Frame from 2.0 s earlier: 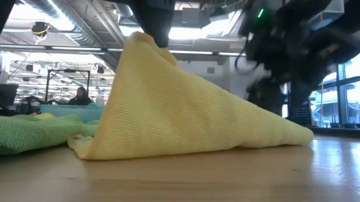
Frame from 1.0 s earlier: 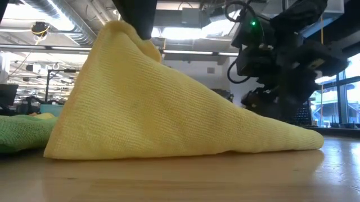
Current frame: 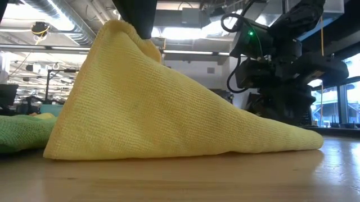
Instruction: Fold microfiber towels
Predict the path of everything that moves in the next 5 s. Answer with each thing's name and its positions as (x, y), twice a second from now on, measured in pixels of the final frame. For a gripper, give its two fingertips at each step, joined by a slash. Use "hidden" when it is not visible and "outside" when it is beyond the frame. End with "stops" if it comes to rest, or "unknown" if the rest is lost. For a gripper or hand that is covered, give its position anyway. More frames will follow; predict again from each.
yellow microfiber towel: (156, 109) (155, 112) (148, 122) (142, 131) (143, 133) (145, 138) (148, 142) (153, 142) (176, 142) (210, 140) (226, 140)
robot's left gripper: (142, 38)/(142, 38) (140, 39)/(140, 39) (117, 61)/(117, 61) (84, 98)/(84, 98) (100, 101)/(100, 101) (93, 106)/(93, 106) (88, 97)/(89, 100) (106, 69)/(109, 71) (131, 56)/(134, 57) (134, 57)/(138, 58) (180, 33)/(183, 32)
robot's right gripper: (281, 140)/(274, 143) (288, 138)/(287, 139) (234, 97)/(234, 97) (223, 113)/(223, 114) (221, 119)/(221, 119) (220, 122)/(219, 123) (231, 98)/(225, 109) (228, 122)/(220, 125) (258, 149)/(249, 151) (274, 143)/(266, 145) (271, 88)/(264, 93)

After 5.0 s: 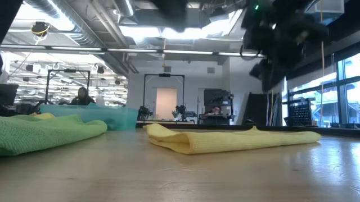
yellow microfiber towel: (226, 140) (226, 140) (226, 140) (226, 140) (226, 140) (226, 140) (226, 140) (223, 138) (204, 127) (199, 121) (197, 116)
robot's left gripper: (180, 33)/(183, 32) outside (174, 7)/(174, 7) (120, 10)/(120, 10) (101, 10)/(101, 10) (97, 12)/(96, 12) (100, 15)/(100, 15) (100, 15)/(99, 15) outside (109, 24)/(91, 14) (130, 66)/(113, 62)
robot's right gripper: (271, 88)/(264, 93) (275, 69)/(272, 78) (236, 31)/(240, 43) (191, 34)/(192, 46) (181, 105)/(179, 111) (211, 141)/(200, 136) (196, 154)/(189, 149) (193, 153)/(193, 153) (166, 89)/(166, 89) (163, 84)/(164, 85) (161, 63)/(161, 63)

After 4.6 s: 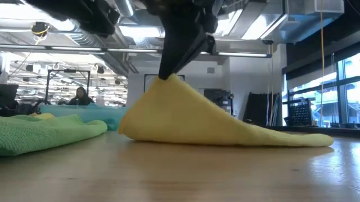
yellow microfiber towel: (198, 120) (197, 115) (195, 109) (193, 105) (198, 98) (198, 79) (195, 72) (192, 77) (177, 90) (170, 106) (173, 116)
robot's left gripper: (112, 31)/(92, 20) (131, 73)/(114, 70) (140, 81)/(127, 81) (144, 96)/(135, 99) (141, 90)/(136, 91) (150, 34)/(150, 34) (166, 11)/(166, 11) (165, 36)/(165, 36) (154, 39)/(154, 39) (142, 62)/(142, 62) (155, 88)/(155, 88)
robot's right gripper: (163, 78)/(163, 78) (161, 62)/(162, 63) (161, 57)/(162, 58) (166, 43)/(166, 43) (175, 41)/(175, 41) (187, 5)/(187, 5) outside (204, 24)/(204, 24) (217, 26)/(216, 27) (217, 58)/(217, 58) (211, 87)/(211, 87)

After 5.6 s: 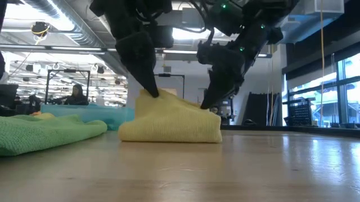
yellow microfiber towel: (171, 123) (172, 128) (173, 130) (172, 130) (171, 131) (171, 131) (169, 131) (169, 131) (167, 131) stops
robot's left gripper: (157, 96)/(157, 96) (156, 118)/(156, 118) (156, 119)/(156, 119) (158, 117)/(158, 119) (148, 89)/(149, 90) (141, 54)/(142, 51) (107, 44)/(105, 41) (101, 36)/(99, 33) (100, 36)/(99, 33) (96, 37)/(95, 32) (96, 37)/(95, 33)
robot's right gripper: (202, 110)/(202, 110) (203, 112)/(203, 112) (204, 119)/(204, 119) (203, 118)/(205, 119) (205, 79)/(218, 93) (195, 111)/(219, 131) (193, 134)/(218, 152) (193, 130)/(218, 147) (199, 139)/(220, 151) (193, 141)/(210, 152) (201, 147)/(202, 148)

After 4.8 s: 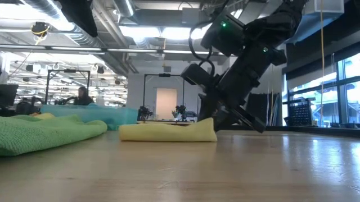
yellow microfiber towel: (169, 132) (151, 118) (131, 85) (121, 64) (111, 70) (101, 77) (101, 98) (101, 97) (102, 102) (103, 109) (103, 107)
robot's left gripper: (96, 37)/(95, 32) (82, 43)/(80, 40) (73, 17)/(74, 11) (84, 10)/(86, 4) stops
robot's right gripper: (200, 147)/(207, 150) (174, 125)/(175, 125) (139, 42)/(139, 42) (114, 45)/(114, 45) (112, 93)/(112, 93) (113, 91)/(113, 91) (120, 106)/(120, 106) (111, 68)/(111, 68) (118, 99)/(118, 100) (123, 106)/(124, 108) (110, 86)/(115, 96)

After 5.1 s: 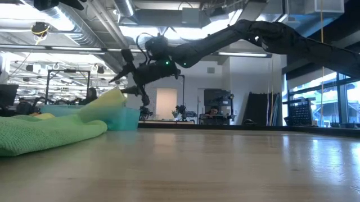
yellow microfiber towel: (103, 106) (102, 106) (103, 105) (102, 112) (103, 111) (103, 110) (104, 112) stops
robot's left gripper: (83, 9)/(85, 3) (83, 9)/(85, 3) (83, 9)/(85, 3) (85, 7)/(87, 0) (85, 7)/(87, 0) (85, 10)/(87, 4) (86, 19)/(89, 14) (86, 21)/(90, 17) (85, 21)/(89, 16) (84, 22)/(88, 17) (67, 40)/(69, 36)
robot's right gripper: (110, 82)/(114, 92) (114, 92)/(116, 95) (112, 67)/(112, 67) (120, 108)/(120, 109) (116, 100)/(121, 109) (122, 78)/(127, 90) (140, 56)/(144, 66) (133, 85)/(139, 93) (124, 97)/(131, 104) (122, 95)/(129, 102) (140, 54)/(143, 63)

